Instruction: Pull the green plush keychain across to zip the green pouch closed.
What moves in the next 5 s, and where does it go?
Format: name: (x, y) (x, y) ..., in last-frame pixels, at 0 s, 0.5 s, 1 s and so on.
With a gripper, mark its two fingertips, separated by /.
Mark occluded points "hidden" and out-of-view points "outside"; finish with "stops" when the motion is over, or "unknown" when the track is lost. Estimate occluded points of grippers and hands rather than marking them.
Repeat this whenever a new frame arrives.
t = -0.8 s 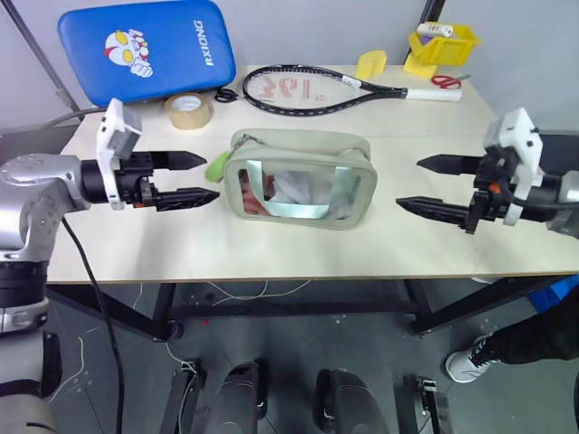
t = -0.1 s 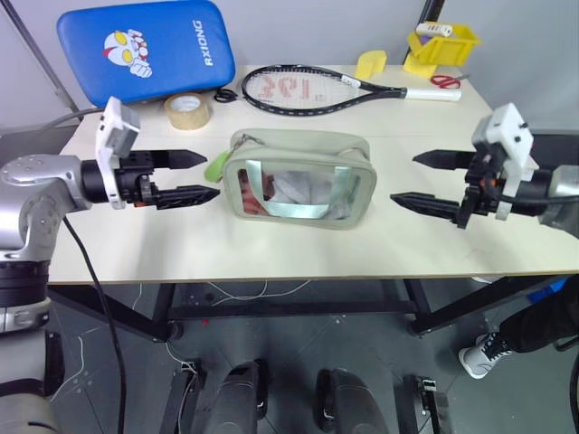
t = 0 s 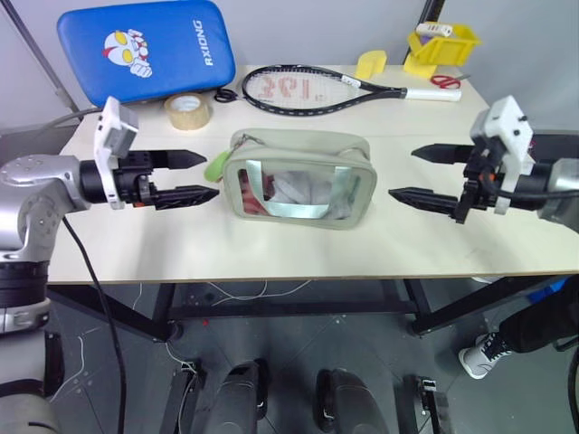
green plush keychain: (218, 166) (214, 167) (210, 166) (206, 165) (204, 165) (206, 164) (209, 159) (207, 161) (209, 145) (231, 138) (266, 135)
left gripper: (207, 160)/(220, 193) (205, 156)/(218, 191) (203, 161)/(222, 192) (204, 168)/(217, 181) (202, 169)/(213, 185) (197, 172)/(212, 197) (202, 175)/(206, 178) (195, 157)/(204, 175) (199, 148)/(204, 155) (206, 144)/(213, 156) (216, 144)/(228, 170)
right gripper: (411, 153)/(388, 191) (339, 139)/(323, 177) (310, 145)/(301, 168) (308, 152)/(301, 165) (308, 151)/(302, 164) (310, 150)/(303, 163) stops

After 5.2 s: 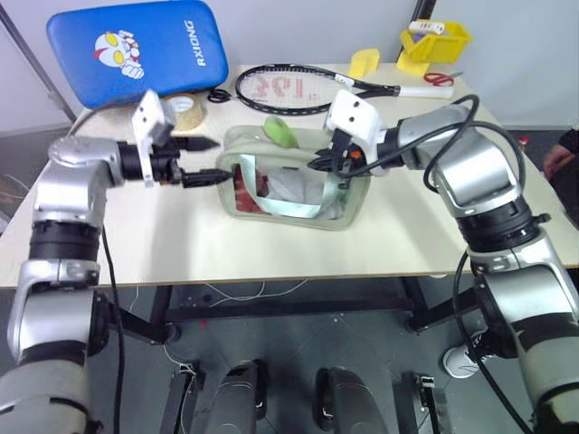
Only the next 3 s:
green plush keychain: (280, 134) (280, 137) (282, 139) (332, 136) (412, 128) (400, 195) (399, 205)
left gripper: (220, 144)/(233, 175) (226, 164)/(236, 178) (233, 171)/(238, 175) stops
right gripper: (314, 153)/(307, 165) (298, 144)/(292, 157) (279, 134)/(274, 147) (331, 128)/(329, 133) (417, 118)/(418, 123) (396, 188)/(398, 192) (391, 197)/(393, 202)

